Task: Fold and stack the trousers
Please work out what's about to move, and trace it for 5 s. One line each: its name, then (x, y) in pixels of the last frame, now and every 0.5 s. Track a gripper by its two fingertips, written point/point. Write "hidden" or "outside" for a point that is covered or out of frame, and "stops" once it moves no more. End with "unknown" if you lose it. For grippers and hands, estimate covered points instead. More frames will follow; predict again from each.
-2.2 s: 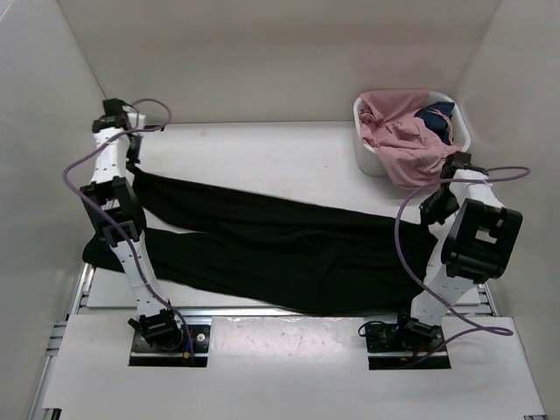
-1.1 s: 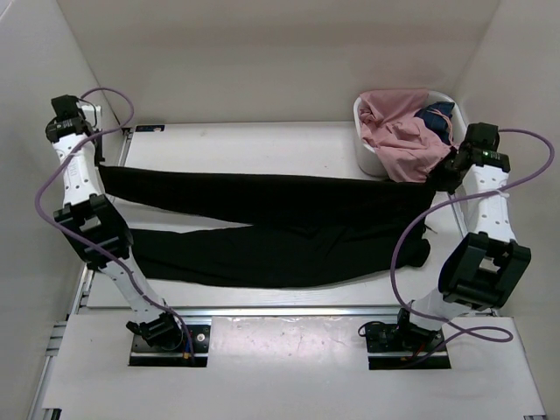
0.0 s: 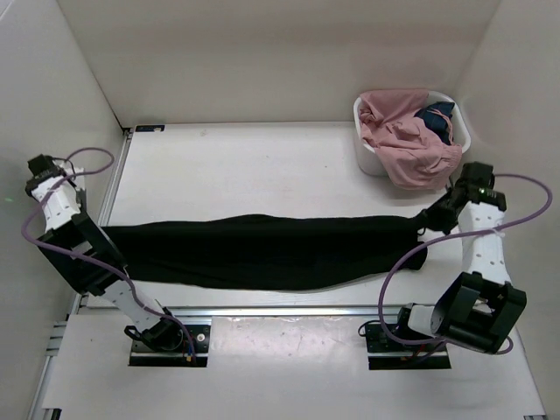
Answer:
black trousers: (261, 252) (261, 247) (262, 253) (262, 254) (263, 253) (265, 250) (273, 249) (266, 250) (247, 252) stops
robot's left gripper: (78, 230)/(78, 230) (82, 170)/(82, 170) (77, 255)/(77, 255) (86, 274)/(86, 274) (95, 282)/(95, 282) (95, 282)/(99, 282) (93, 258)/(109, 255) (134, 250)/(147, 249) (139, 250)/(150, 250) (138, 248)/(150, 248) (130, 232)/(144, 233)
robot's right gripper: (423, 225)/(423, 225) (430, 194)/(430, 194) (421, 248)/(421, 248) (421, 270)/(421, 271) (401, 252)/(419, 275) (407, 249)/(407, 249) (443, 237)/(443, 237) (369, 207)/(369, 207) (270, 237)/(270, 237) (235, 257)/(256, 252) (253, 234)/(285, 234)

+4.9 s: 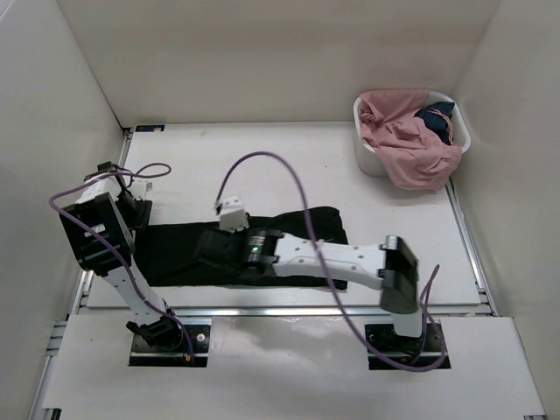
black trousers: (245, 251) (248, 251) (248, 251) (258, 250) (287, 243) (288, 245) (270, 256) (276, 252) (279, 244) (267, 236) (255, 234)
robot's left gripper: (133, 238)/(147, 238) (125, 215)/(139, 216) (138, 214)/(153, 216) (140, 225)/(155, 227) (145, 227)/(160, 228) (147, 229)/(161, 230) (192, 251)/(206, 257) (210, 252)/(211, 252) (225, 227)/(225, 227) (221, 219)/(221, 219) (215, 215)/(215, 216)
robot's right gripper: (226, 251)/(249, 245) (335, 242)/(364, 252) (328, 246)/(352, 255) (345, 244)/(345, 244) (369, 201)/(369, 201) (272, 231)/(272, 231) (273, 241)/(273, 241) (310, 218)/(310, 218) (324, 179)/(324, 179) (256, 200)/(256, 200) (219, 213)/(222, 213)

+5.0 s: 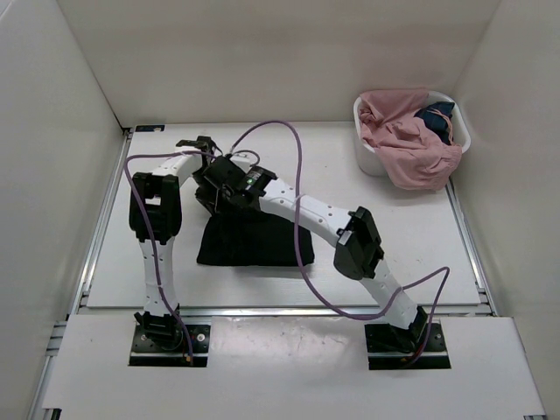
black trousers: (255, 234) (250, 232) (253, 233) (251, 233) (252, 227) (252, 226) (252, 226) (255, 225) (262, 221) stops
robot's left gripper: (216, 216)/(216, 216) (168, 198)/(178, 201) (221, 182)/(234, 196) (224, 215)/(224, 215) (215, 184)/(215, 184) (188, 176)/(208, 186) (188, 240)/(206, 248) (203, 257)/(203, 257) (196, 251)/(203, 253) (195, 242)/(210, 247) (93, 207)/(126, 204)
robot's right gripper: (223, 212)/(223, 212) (204, 220)/(228, 218) (290, 237)/(319, 240) (291, 255)/(298, 257) (292, 259)/(292, 259) (285, 239)/(309, 242) (291, 199)/(311, 208) (302, 196)/(302, 196) (295, 183)/(311, 195) (314, 190)/(340, 201) (371, 211)/(403, 222)

